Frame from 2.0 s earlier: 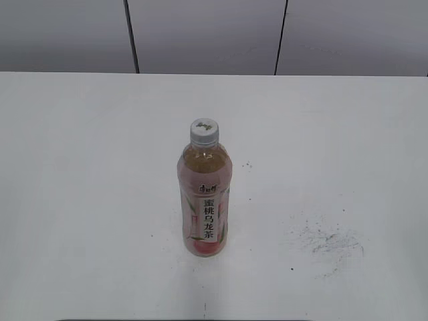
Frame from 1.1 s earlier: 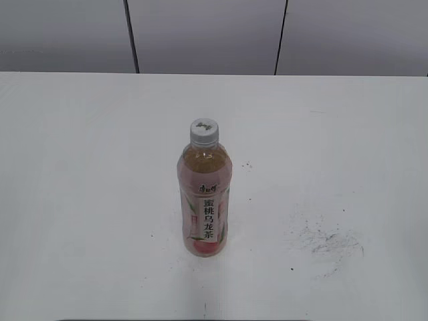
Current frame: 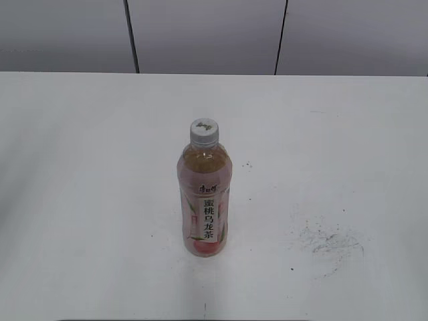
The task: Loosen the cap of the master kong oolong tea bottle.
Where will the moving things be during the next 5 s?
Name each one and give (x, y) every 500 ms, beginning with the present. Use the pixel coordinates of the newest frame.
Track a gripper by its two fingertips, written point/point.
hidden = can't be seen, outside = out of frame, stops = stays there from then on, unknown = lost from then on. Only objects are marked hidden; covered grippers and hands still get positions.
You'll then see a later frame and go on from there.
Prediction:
robot's left gripper: outside outside (36, 66)/(72, 64) (62, 130)/(95, 136) (112, 147)/(135, 175) (158, 139)/(174, 175) (209, 149)/(223, 183) (229, 161)/(243, 187) stops

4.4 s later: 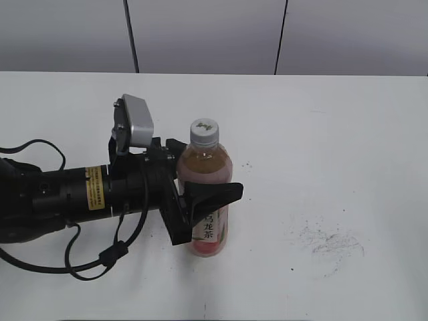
robot's right gripper: outside outside (303, 64)/(324, 44) (186, 101)/(216, 89) (186, 123)/(216, 113) (191, 137)/(220, 127) (195, 138)/(214, 128) (207, 142)/(202, 123) (210, 141)/(188, 130) (193, 149)/(212, 119) (199, 140)/(213, 124)

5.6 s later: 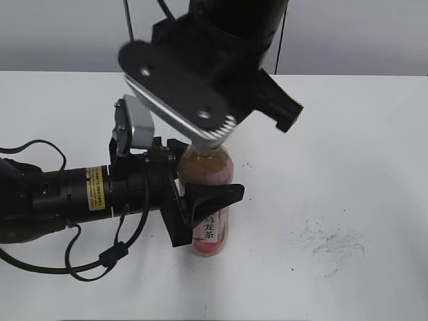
robot's right gripper: (216, 138)/(194, 127) (215, 145)/(190, 122) (193, 144)/(219, 119) (206, 143)/(201, 124) (211, 140)/(186, 135) (193, 164)/(194, 120) (197, 133)/(213, 119) (209, 140)/(197, 122) (211, 141)/(186, 135) (194, 156)/(203, 117) (195, 149)/(222, 122)

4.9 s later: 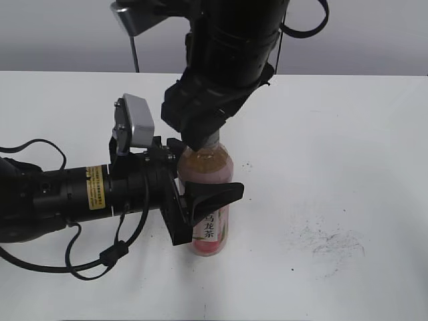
robot's right gripper: (195, 145)/(223, 116) (197, 146)/(213, 129) (188, 141)/(214, 114) (196, 141)/(218, 117) (201, 138)/(209, 120) (216, 135)/(193, 125) (221, 128)/(194, 124) (206, 152)/(201, 109) (179, 141)/(221, 120) (190, 147)/(227, 128) (204, 143)/(219, 129)

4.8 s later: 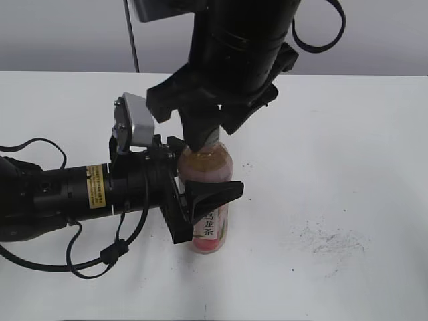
robot's right gripper: (195, 145)/(223, 130) (213, 145)/(215, 125) (221, 133)/(197, 125) (208, 121)/(185, 126) (213, 124)/(189, 123) (225, 135)/(190, 96) (173, 148)/(194, 110) (192, 146)/(221, 117) (197, 142)/(216, 124) (201, 141)/(212, 125) (212, 139)/(200, 122)

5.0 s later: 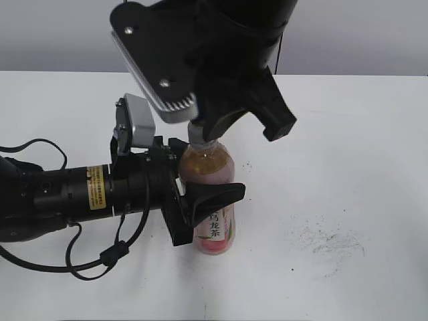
white bottle cap: (202, 131) (202, 131) (203, 131) (203, 130) (203, 130) hidden hidden (219, 122) (277, 166) (334, 210) (320, 225)
robot's right gripper: (212, 136)/(201, 123) (212, 132)/(200, 127) (211, 149)/(197, 112) (192, 148)/(206, 118) (199, 143)/(206, 124) (213, 144)/(194, 128) (214, 131)/(190, 135) (227, 107)/(202, 109) (313, 121)/(303, 106) (331, 222)/(335, 211) (316, 223)/(327, 211)

